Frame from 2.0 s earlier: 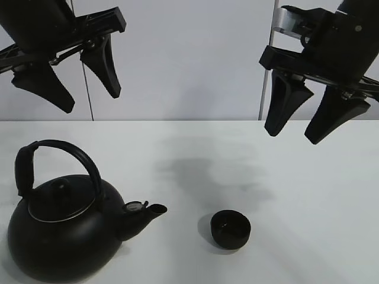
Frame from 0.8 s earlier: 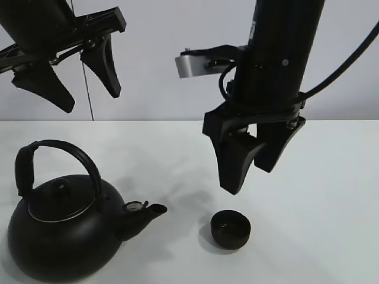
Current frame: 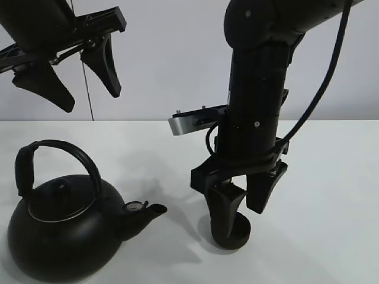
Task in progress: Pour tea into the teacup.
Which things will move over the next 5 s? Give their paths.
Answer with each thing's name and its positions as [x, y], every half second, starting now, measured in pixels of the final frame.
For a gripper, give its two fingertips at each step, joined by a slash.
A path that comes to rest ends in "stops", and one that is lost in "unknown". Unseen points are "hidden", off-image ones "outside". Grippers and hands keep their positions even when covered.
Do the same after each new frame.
small black teacup: [230, 230] [230, 230] [230, 230] [230, 229] [229, 228] [222, 201] [205, 178] [190, 170] [177, 192] [173, 206] [174, 210]
right gripper: [224, 238]/[256, 212] [226, 248]/[259, 223] [219, 244]/[252, 218] [217, 248]/[251, 227] [216, 245]/[245, 230] [205, 217]/[233, 205] [190, 192]/[216, 183] [174, 183]/[200, 176] [160, 207]/[186, 199] [158, 219]/[184, 213] [159, 224]/[185, 217]

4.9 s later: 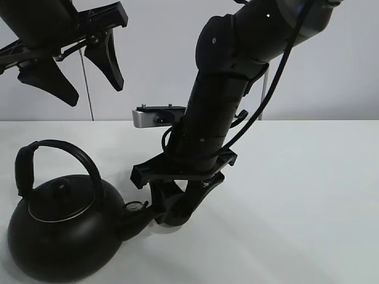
left gripper: [74, 105]/[120, 89] [74, 105]/[120, 89] [74, 105]/[120, 89] [75, 105]/[120, 89] [75, 104]/[120, 89] [75, 104]/[120, 88] [76, 103]/[121, 88] [76, 102]/[121, 87] [76, 102]/[121, 87] [70, 100]/[115, 89] [50, 82]/[98, 75]
right gripper: [159, 222]/[184, 217] [160, 227]/[188, 218] [160, 227]/[191, 215] [158, 216]/[193, 205] [174, 202]/[208, 194] [208, 189]/[243, 183] [232, 159]/[269, 154] [255, 129]/[294, 125] [258, 125]/[297, 121] stops

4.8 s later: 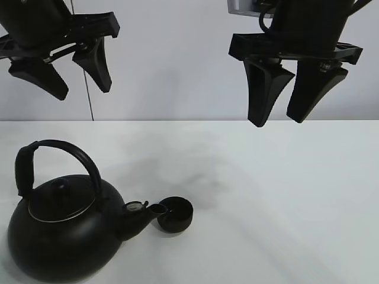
left gripper: [63, 99]/[107, 91] [36, 64]/[88, 57] [9, 28]/[69, 22] [33, 63]/[39, 55] [20, 104]/[26, 91] [6, 145]/[13, 128] [0, 179]/[7, 159] [8, 191]/[20, 174] [30, 187]/[43, 175] [35, 185]/[50, 170] [37, 188]/[45, 170]
right gripper: [258, 125]/[297, 121] [257, 124]/[296, 120] [255, 123]/[294, 119] [255, 123]/[294, 119] [255, 123]/[293, 119] [255, 123]/[293, 119] [254, 123]/[293, 119] [253, 123]/[292, 119] [252, 122]/[290, 118] [249, 121]/[288, 117] [248, 119]/[286, 116]

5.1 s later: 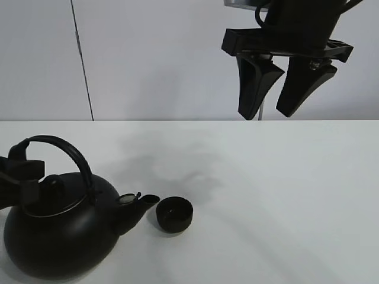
black teapot with arched handle: [69, 216] [74, 182] [83, 158] [94, 158] [93, 165] [87, 164] [87, 166] stops
left gripper: [37, 189]/[43, 170] [39, 153]/[49, 134] [55, 129]/[63, 109] [75, 132]/[78, 112] [79, 143]/[79, 120] [76, 143]/[72, 120] [78, 144]/[73, 122] [79, 149]/[75, 122] [78, 149]/[75, 122] [79, 146]/[75, 121] [79, 146]/[75, 122]
right gripper: [248, 119]/[286, 115] [248, 119]/[286, 115] [247, 119]/[286, 115] [246, 119]/[285, 115] [246, 118]/[285, 115] [245, 117]/[284, 115] [244, 117]/[282, 114] [244, 116]/[282, 114] [243, 116]/[281, 113] stops

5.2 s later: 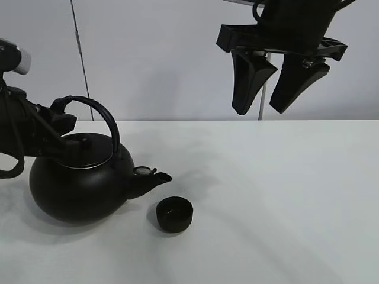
black teapot with arched handle: [87, 169] [90, 167] [89, 164] [87, 165] [85, 168] [94, 163] [104, 153] [82, 189] [80, 193] [78, 198] [76, 205]
left gripper: [78, 151]/[75, 123] [84, 148]/[80, 123] [83, 147]/[81, 120] [76, 156]/[82, 120] [73, 161]/[82, 121] [86, 146]/[82, 119] [81, 125]/[78, 112] [56, 166]/[59, 144] [55, 171]/[58, 147] [54, 177]/[57, 151] [53, 183]/[56, 158]

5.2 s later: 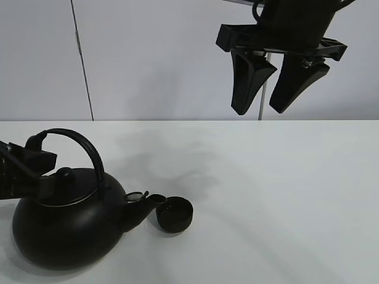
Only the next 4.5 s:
left gripper: [53, 186]/[56, 161] [54, 179]/[61, 155] [43, 185]/[58, 160] [16, 209]/[43, 175] [0, 133]/[23, 109] [0, 33]/[25, 7] [7, 43]/[31, 20] [29, 67]/[83, 46] [56, 87]/[108, 67] [71, 98]/[122, 79]

